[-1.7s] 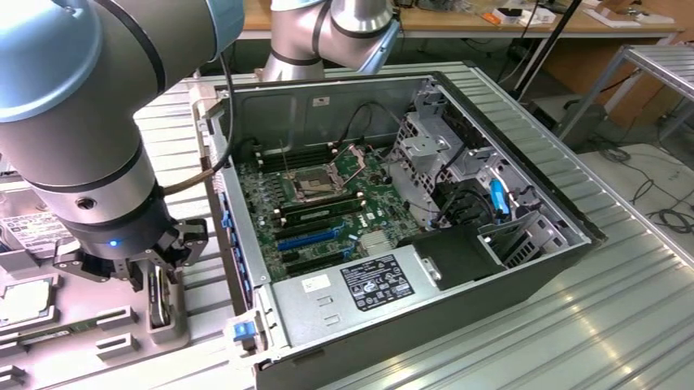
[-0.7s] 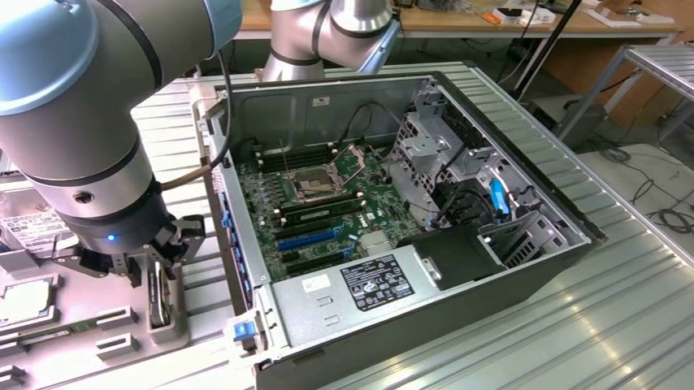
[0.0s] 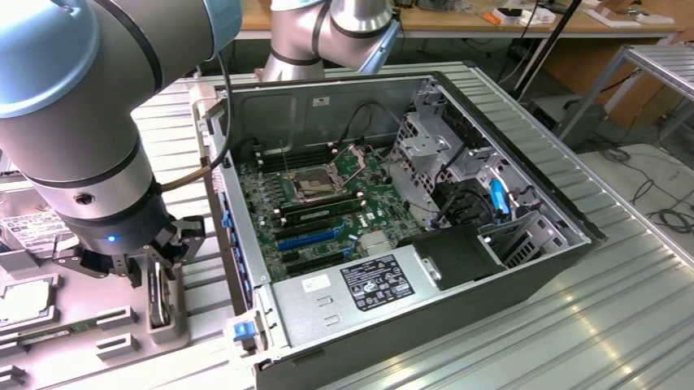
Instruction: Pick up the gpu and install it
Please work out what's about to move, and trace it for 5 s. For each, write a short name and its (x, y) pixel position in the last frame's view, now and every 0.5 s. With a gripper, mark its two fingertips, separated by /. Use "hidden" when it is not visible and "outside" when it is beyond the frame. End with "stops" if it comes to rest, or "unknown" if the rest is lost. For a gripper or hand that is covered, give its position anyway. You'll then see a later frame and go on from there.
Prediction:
gripper: (173, 272)/(142, 278) (173, 272)/(142, 278) (170, 273)/(146, 278) (170, 273)/(146, 278) (170, 273)/(147, 278) (166, 274)/(150, 277) (166, 274)/(150, 277) (166, 274)/(150, 277) (166, 274)/(150, 277) (164, 269)/(148, 272) (162, 264)/(146, 268)

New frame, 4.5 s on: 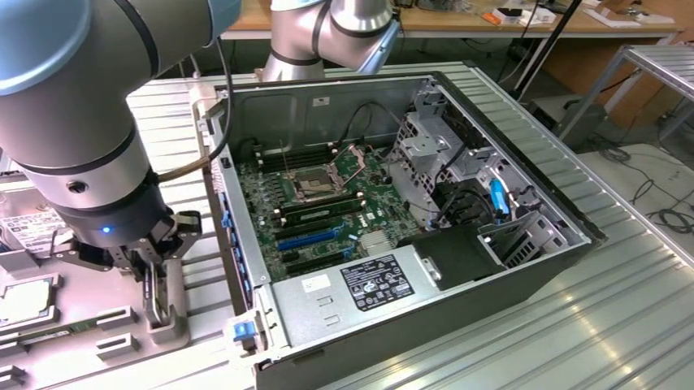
graphics card: (155, 283) (153, 279) (151, 276) (149, 271) (146, 267) (144, 262) (142, 259) (139, 255) (137, 251) (135, 247) (133, 242)
gripper: (164, 269)/(148, 272) (162, 264)/(146, 268) (159, 259)/(143, 262) (157, 254)/(140, 257) (155, 249)/(137, 252) (153, 244)/(135, 247) (151, 240)/(133, 243) (149, 234)/(130, 237) (147, 230)/(128, 233) (145, 225)/(125, 228) (143, 220)/(123, 223)

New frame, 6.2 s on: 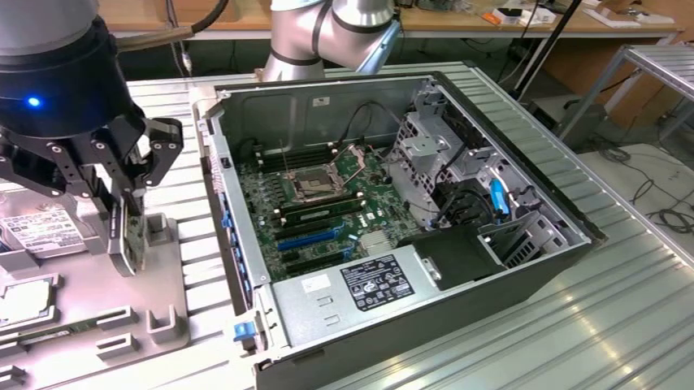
graphics card: (128, 231) (126, 227) (124, 225) (123, 224) (123, 223) (122, 222) (121, 220) (120, 218) (119, 216) (116, 210) (112, 203)
gripper: (137, 207)/(117, 210) (134, 201)/(113, 204) (133, 198)/(112, 201) (132, 196)/(111, 199) (132, 195)/(110, 198) (131, 194)/(109, 196) (131, 192)/(109, 195) (130, 190)/(107, 192) (129, 187)/(106, 190) (126, 181)/(103, 184) (122, 173)/(99, 176)

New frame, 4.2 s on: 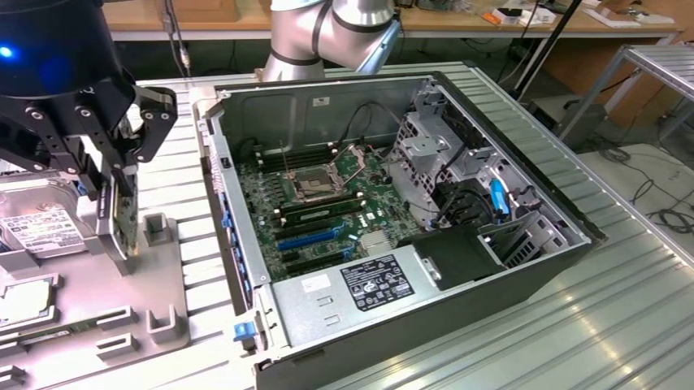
graphics card: (118, 214) (115, 207) (110, 199) (107, 189) (103, 179) (101, 173) (100, 171) (99, 170) (97, 167) (101, 163) (108, 159)
gripper: (128, 185)/(105, 188) (125, 179)/(102, 182) (121, 169)/(97, 171) (117, 161)/(93, 163) (113, 151)/(88, 153) (110, 144)/(84, 146) (110, 143)/(84, 145) (110, 143)/(84, 145) (109, 141)/(83, 144) (103, 128)/(76, 130) (107, 127)/(80, 129)

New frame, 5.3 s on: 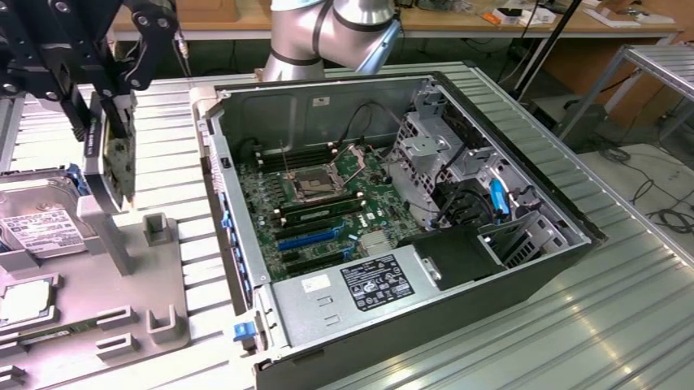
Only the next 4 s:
graphics card: (112, 156) (132, 152) (152, 148) (173, 144) (188, 140) (201, 137) (213, 134) (226, 131) (240, 128)
gripper: (118, 126)/(91, 128) (144, 124)/(119, 125) (164, 122)/(140, 123) (184, 119)/(160, 121) (198, 118)/(175, 120) (210, 117)/(188, 118) (221, 116)/(199, 117) (237, 114)/(216, 115) (251, 113)/(230, 114)

